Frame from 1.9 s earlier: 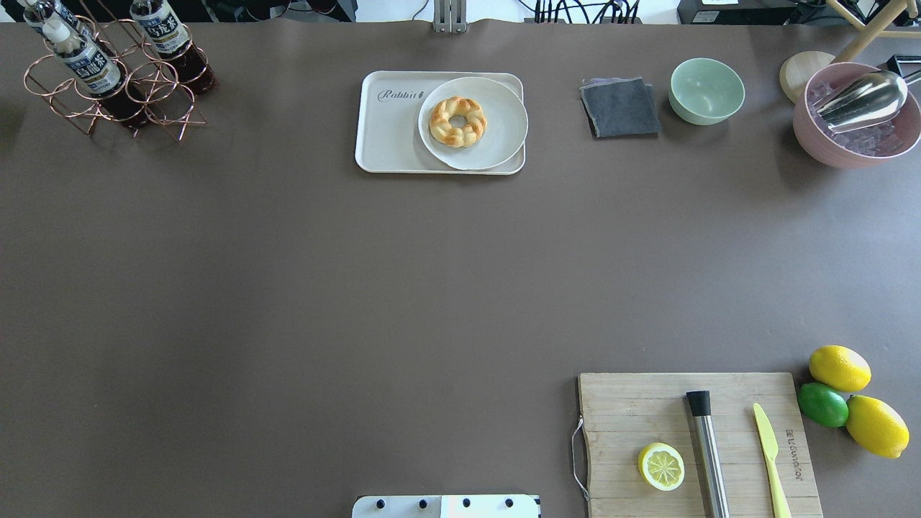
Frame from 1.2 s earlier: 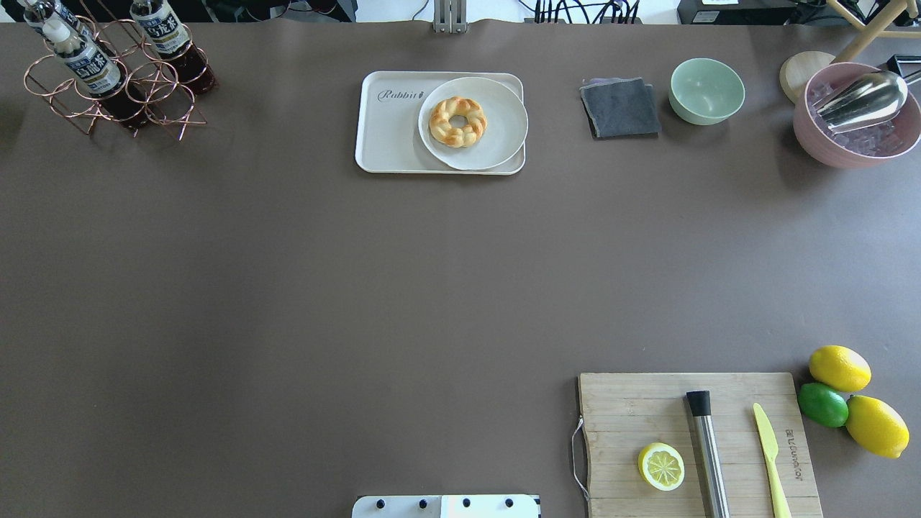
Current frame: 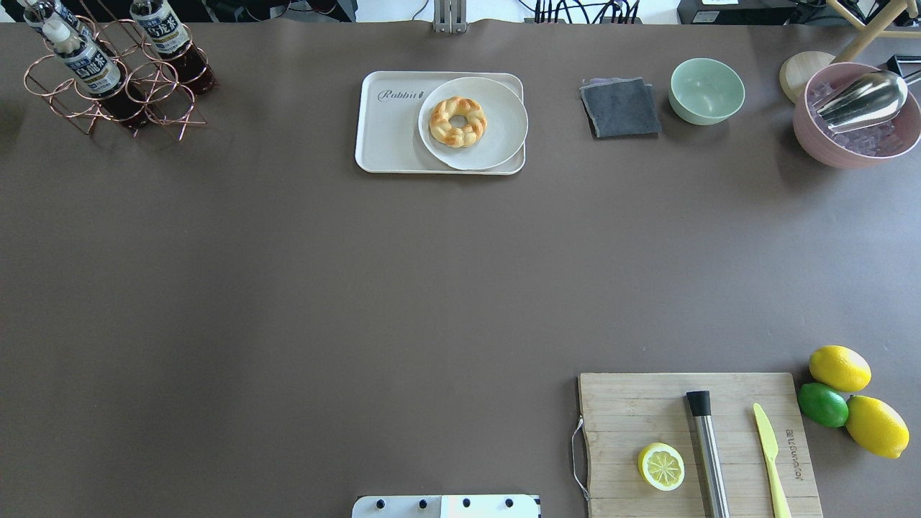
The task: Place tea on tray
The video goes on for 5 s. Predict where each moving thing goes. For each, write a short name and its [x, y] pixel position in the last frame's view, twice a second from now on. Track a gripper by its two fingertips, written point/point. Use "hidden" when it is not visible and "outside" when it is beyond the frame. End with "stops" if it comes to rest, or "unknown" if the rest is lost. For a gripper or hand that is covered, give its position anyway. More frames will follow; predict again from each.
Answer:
left gripper: outside outside outside outside outside outside [68, 55]/[61, 24] [80, 34]/[72, 9] stops

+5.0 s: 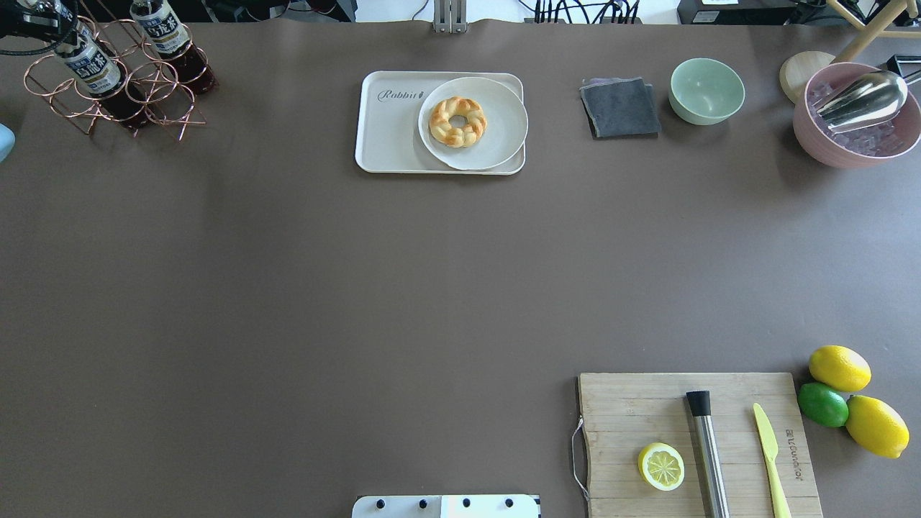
dark tea bottle with white cap: [98, 78] [85, 48] [71, 41] [58, 35] [124, 61] [289, 130] [347, 161] [406, 199] [438, 220] [446, 227] [446, 227]
left gripper: [78, 39]/[73, 24] outside outside outside outside [315, 82]/[318, 62] [360, 116]/[362, 97] [436, 173]/[437, 156] [470, 207]/[472, 191] [471, 219]/[477, 199] [442, 212]/[450, 192]

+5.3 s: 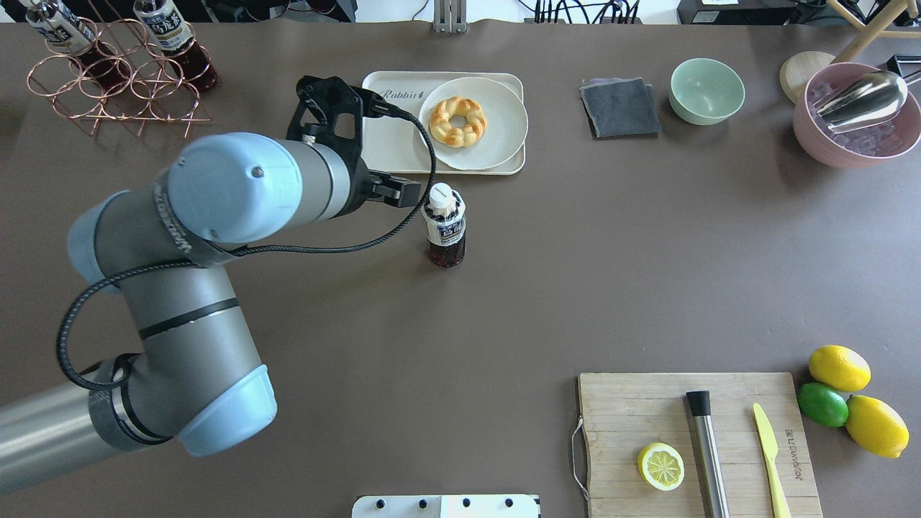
dark tea bottle with white cap: [446, 227] [446, 227] [446, 227] [446, 227] [446, 227] [446, 227] [446, 227] [447, 221] [445, 203] [432, 147] hidden
left gripper: [417, 201]/[423, 184] [228, 163]/[225, 147] [98, 140]/[89, 125] [66, 141]/[59, 128] [41, 142]/[34, 131] [40, 142]/[33, 131] [40, 141]/[33, 129] [32, 134]/[24, 123] [23, 128]/[16, 117] [16, 125]/[9, 115] outside
right gripper: outside outside [586, 201]/[653, 218] [501, 210]/[574, 219] [429, 215]/[506, 216] [412, 203]/[481, 197] [416, 194]/[472, 190] [425, 188]/[466, 185] [428, 170]/[458, 168] [400, 91]/[430, 90] [370, 41]/[401, 41]

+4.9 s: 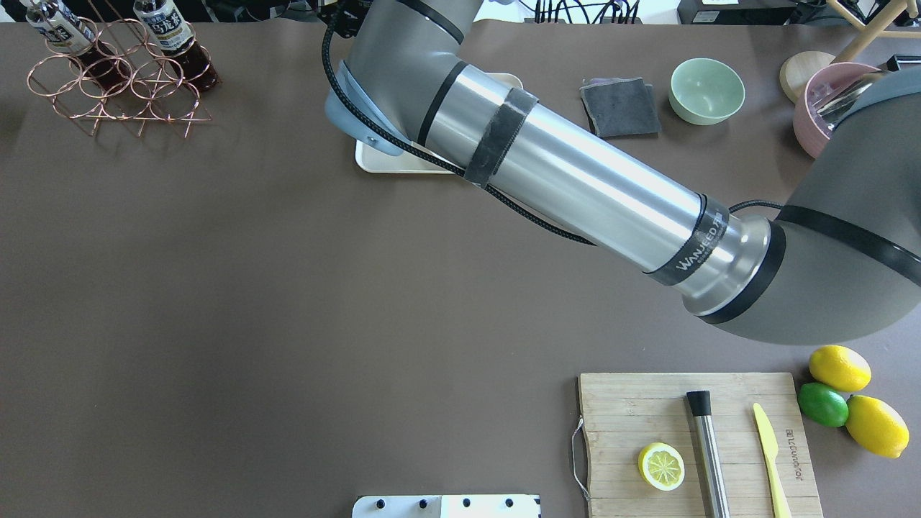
right gripper: [371, 40]/[401, 40] [368, 43]/[398, 43] [365, 46]/[395, 46] [361, 49]/[392, 49] [353, 36]/[401, 36] [348, 25]/[410, 25] [437, 51]/[501, 48] [676, 132]/[743, 122] [768, 150]/[835, 137] outside outside

